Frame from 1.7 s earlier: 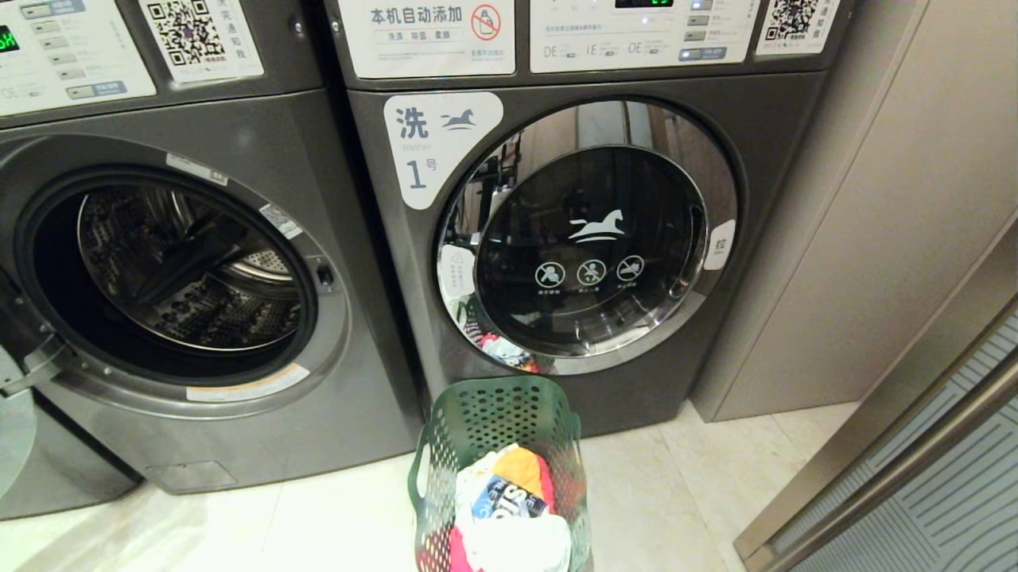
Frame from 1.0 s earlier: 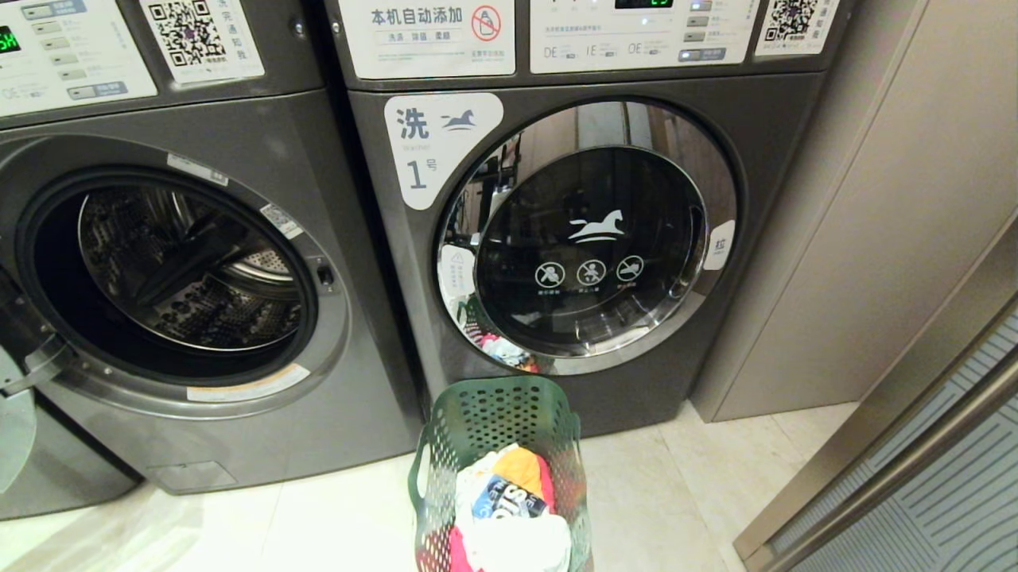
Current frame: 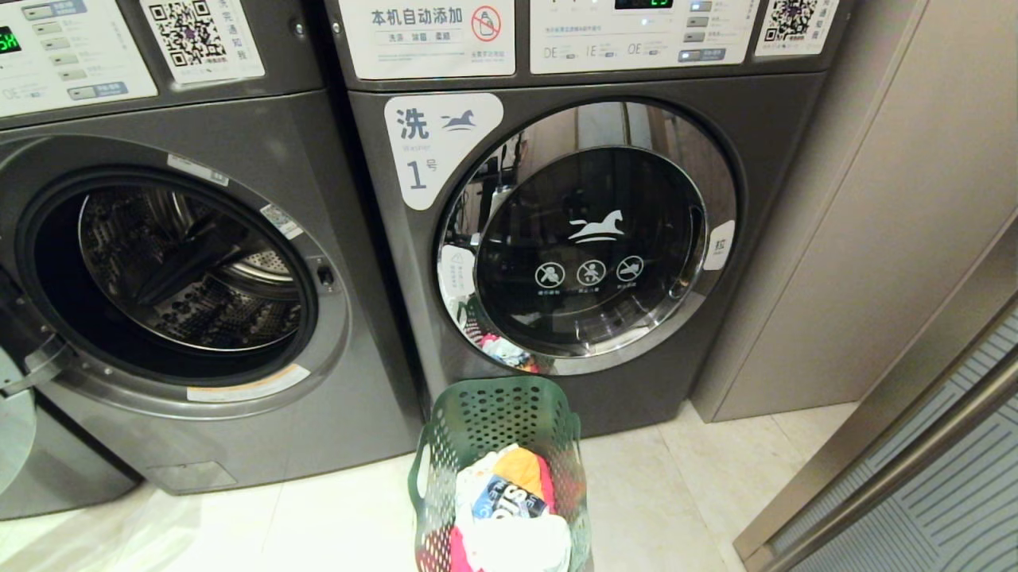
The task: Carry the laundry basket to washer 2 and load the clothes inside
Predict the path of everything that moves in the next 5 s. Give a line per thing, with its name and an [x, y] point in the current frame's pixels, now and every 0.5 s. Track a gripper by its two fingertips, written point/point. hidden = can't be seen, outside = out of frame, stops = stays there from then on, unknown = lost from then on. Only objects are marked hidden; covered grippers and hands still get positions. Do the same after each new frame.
white printed T-shirt: [511, 518] [511, 518] [511, 518] [524, 518] [546, 519] [573, 520] [622, 522] [675, 523] [717, 523] [738, 523] [738, 523]
orange garment: [519, 480] [519, 480] [519, 480] [531, 480] [550, 480] [574, 480] [615, 480] [657, 479] [692, 478] [711, 477] [711, 477]

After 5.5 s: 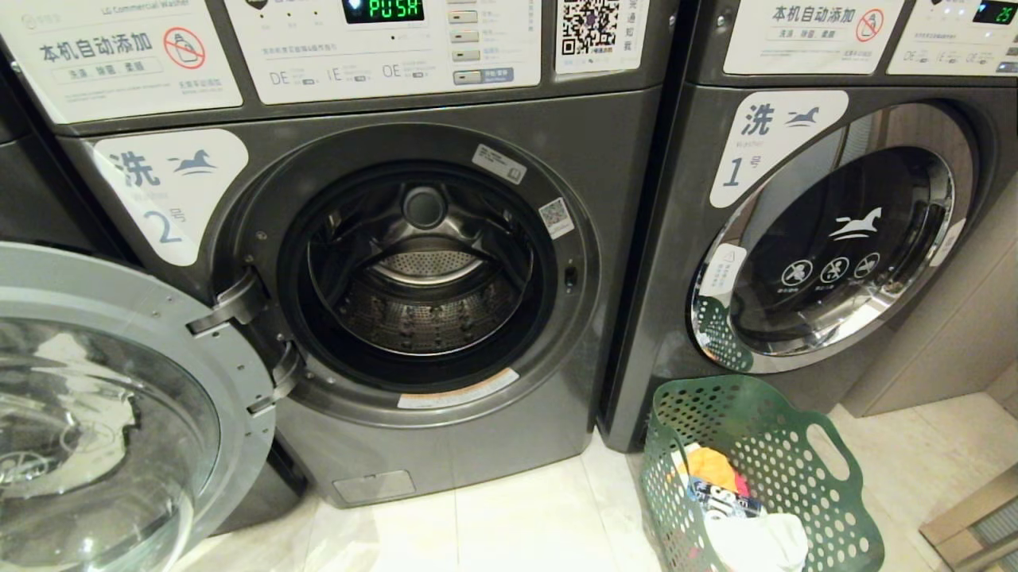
white printed T-shirt: [738, 523] [750, 530] [797, 557] [803, 559] [804, 557] [811, 541] [820, 528] [826, 516] stops
orange garment: [711, 477] [725, 484] [778, 511] [783, 513] [783, 510] [788, 490] [800, 473] [807, 458] [811, 450] stops

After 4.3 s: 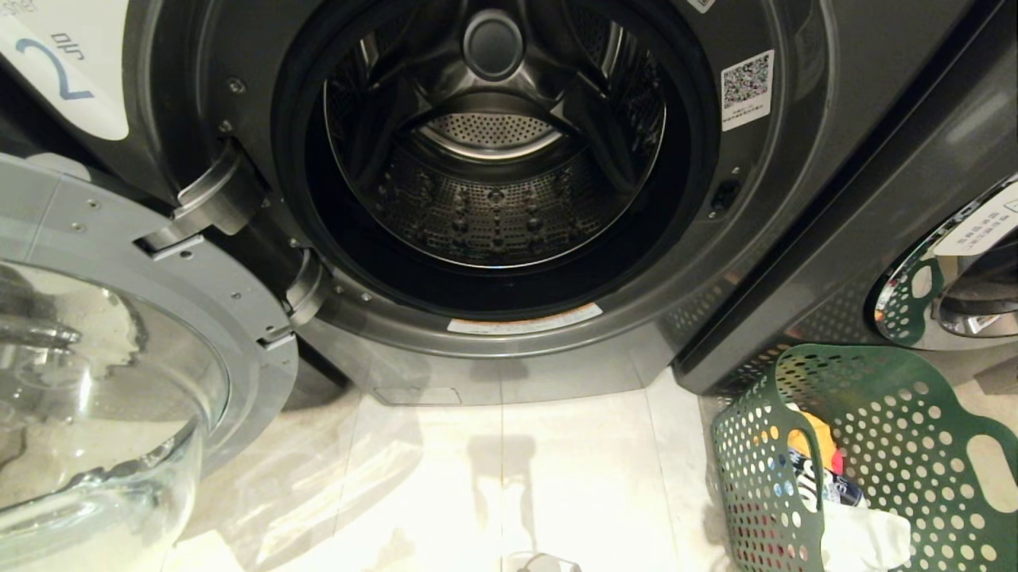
right gripper: outside outside [935, 520]/[999, 429] [918, 526]/[973, 438] [880, 547]/[918, 458] [847, 541]/[873, 458] [818, 513]/[839, 443] [802, 503]/[815, 435] [797, 503]/[804, 440] [799, 487]/[803, 460] [803, 479]/[807, 466]

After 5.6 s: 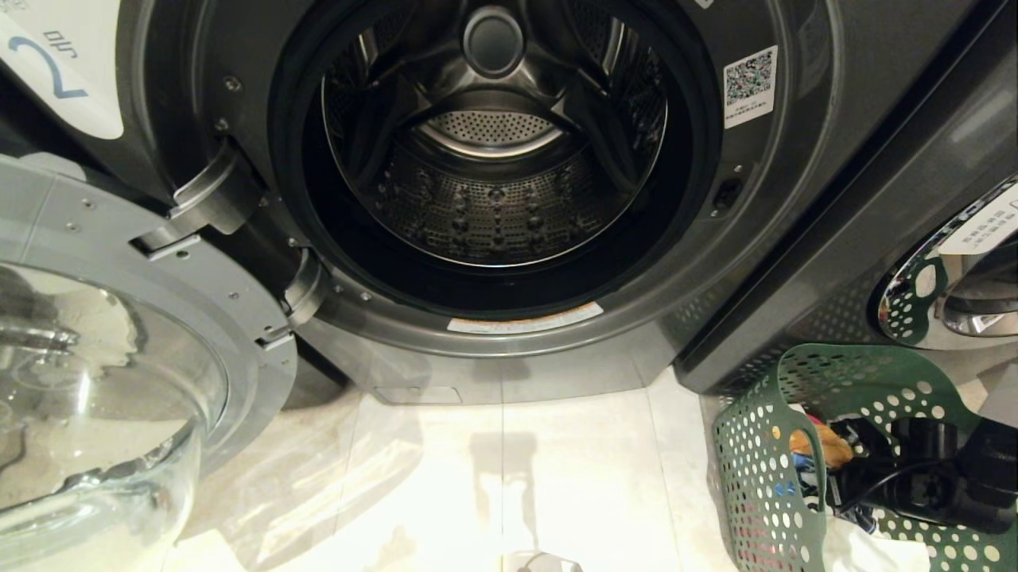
white printed T-shirt: [845, 516] [867, 515] [907, 485] [920, 417] [887, 364] [798, 367] [695, 344] [577, 312] [528, 299] [514, 274] [517, 279]
orange garment: [827, 456] [887, 455] [966, 398] [1008, 293] [1007, 201] [923, 183] [775, 169] [607, 170] [534, 180] [520, 162] [539, 180]
right gripper: [824, 480]/[827, 467] [886, 492]/[890, 477] outside outside outside outside [849, 254]/[854, 234] [610, 231]/[616, 216] [516, 210]/[523, 199] [492, 163]/[502, 156] [508, 171]/[519, 164]

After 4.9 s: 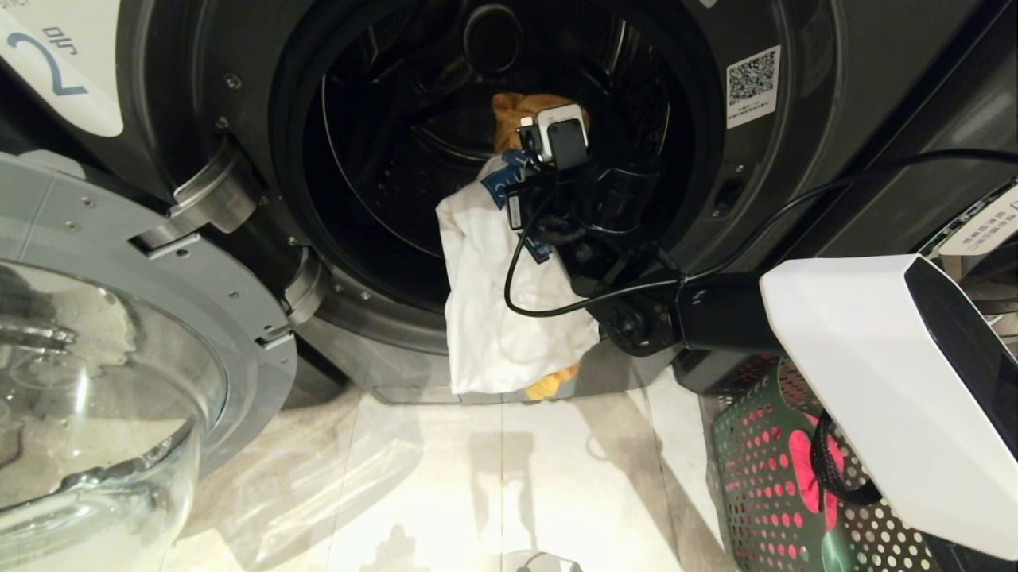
orange garment: [539, 175] [537, 211] [535, 247] [533, 276] [533, 276] [533, 276] [533, 276] [533, 276] [533, 276] [535, 271] [533, 255]
right gripper: [509, 168]/[519, 162] [500, 189]/[524, 175] [491, 210]/[529, 187] [487, 241]/[536, 210] [505, 311]/[550, 273] [506, 353]/[554, 322] [500, 354]/[556, 335] [510, 350]/[556, 340] [524, 350]/[545, 344] [518, 319]/[529, 314] [509, 250]/[520, 245]

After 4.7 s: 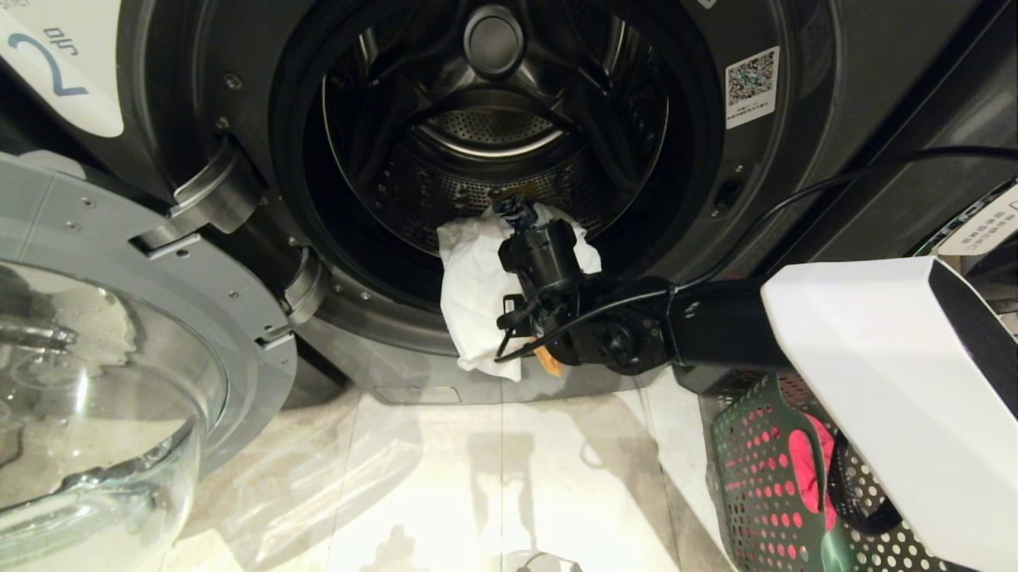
white printed T-shirt: [514, 286] [506, 262] [520, 253] stops
orange garment: [536, 268] [532, 248] [542, 246] stops
right gripper: [514, 302]/[525, 297] [506, 225]/[517, 220] [520, 205]/[531, 200] [508, 209]/[554, 193] [524, 272]/[580, 235] [687, 447]/[730, 357] outside outside [921, 554]/[967, 461] [872, 544]/[909, 464] [826, 526]/[848, 460]

